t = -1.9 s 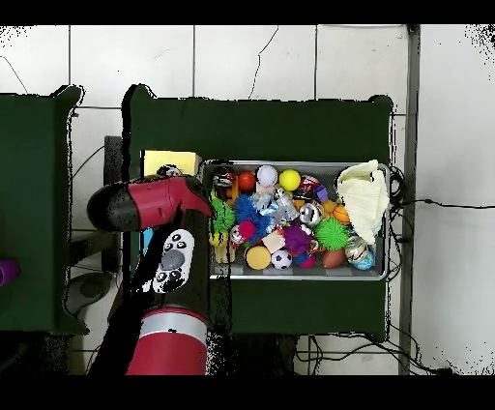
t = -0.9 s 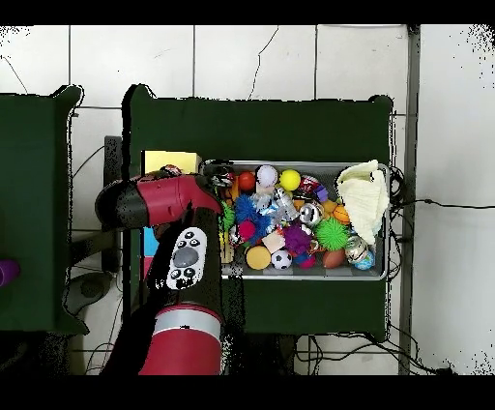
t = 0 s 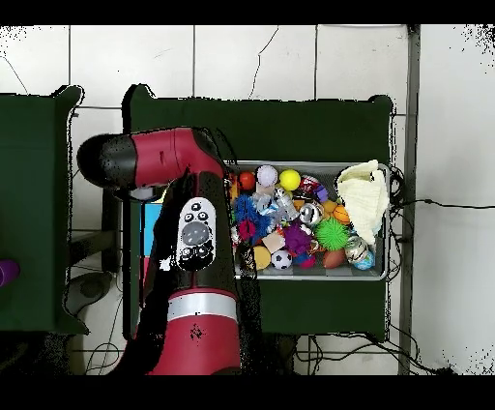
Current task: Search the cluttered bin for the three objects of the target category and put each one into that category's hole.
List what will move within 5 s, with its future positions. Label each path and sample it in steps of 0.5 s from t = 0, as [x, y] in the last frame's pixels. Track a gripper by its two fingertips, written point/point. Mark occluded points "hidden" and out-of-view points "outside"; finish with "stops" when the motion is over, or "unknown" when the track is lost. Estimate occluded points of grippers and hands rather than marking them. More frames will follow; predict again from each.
gripper: [167, 178]/[179, 178] [170, 166]/[187, 167] [172, 146]/[190, 147] [188, 143]/[205, 145] [201, 140]/[218, 142] [208, 136]/[225, 139] [214, 133]/[231, 136] [223, 129]/[241, 133] [241, 144]/[261, 149] [270, 141]/[290, 146] [263, 146]/[282, 148]

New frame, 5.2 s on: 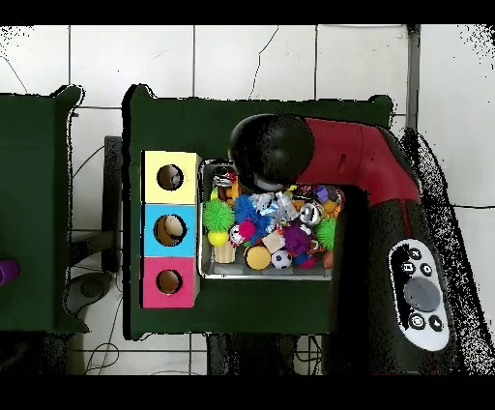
gripper: [259, 156]/[277, 158] [261, 166]/[279, 168] [276, 174]/[294, 175] [294, 170]/[311, 172] [287, 170]/[304, 171] [276, 185]/[292, 185] [277, 196]/[293, 196] [291, 201]/[306, 201] [294, 214]/[309, 214] [290, 228]/[305, 227] [287, 238]/[302, 237]

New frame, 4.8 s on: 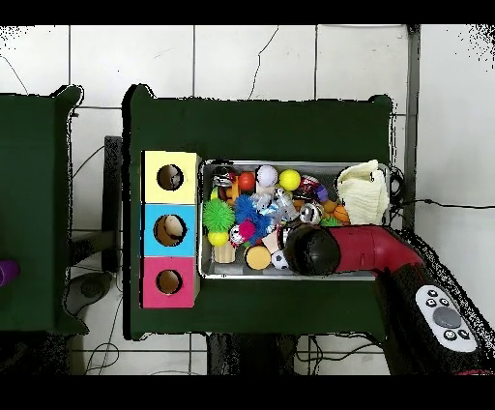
purple spiky ball: hidden [297, 237] [298, 236] [299, 234] [300, 232] [299, 229] [293, 226] [288, 224] [283, 220] [275, 215] [265, 207]
gripper: [289, 230]/[304, 229] [288, 240]/[302, 238] [292, 240]/[306, 239] [291, 238]/[305, 237] [291, 238]/[291, 238] [295, 231]/[295, 231] [294, 226]/[294, 226] [290, 220]/[290, 220] [287, 219]/[287, 219] [282, 211]/[282, 211] [270, 205]/[270, 205]

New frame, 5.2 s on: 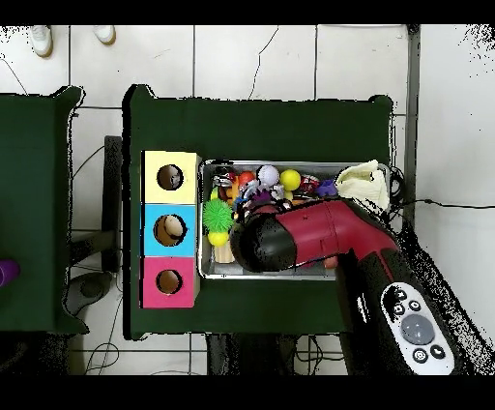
gripper: [266, 204]/[266, 204] [263, 202]/[263, 202] [264, 201]/[264, 201] [263, 211]/[263, 211] [261, 215]/[261, 215] [253, 206]/[253, 206] [241, 208]/[241, 208] [226, 212]/[226, 212] [210, 206]/[210, 206] [202, 201]/[202, 201] [200, 204]/[200, 204]

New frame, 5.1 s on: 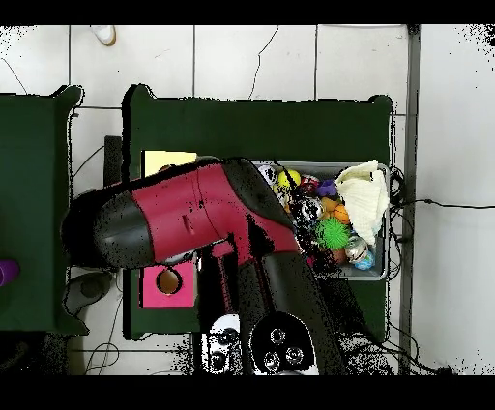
gripper: [199, 205]/[199, 205] [195, 209]/[195, 209] [201, 209]/[201, 209] [198, 212]/[198, 212] [191, 214]/[191, 214] [183, 205]/[183, 205] [182, 199]/[182, 199] [179, 190]/[179, 190] [178, 183]/[178, 183] stops

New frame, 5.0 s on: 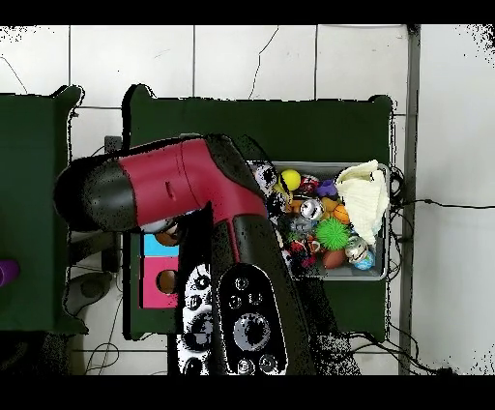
gripper: [180, 184]/[180, 184] [177, 182]/[177, 182] [173, 174]/[173, 174] [167, 160]/[167, 160] [171, 156]/[171, 156] [176, 156]/[176, 156] [177, 156]/[177, 156] stops

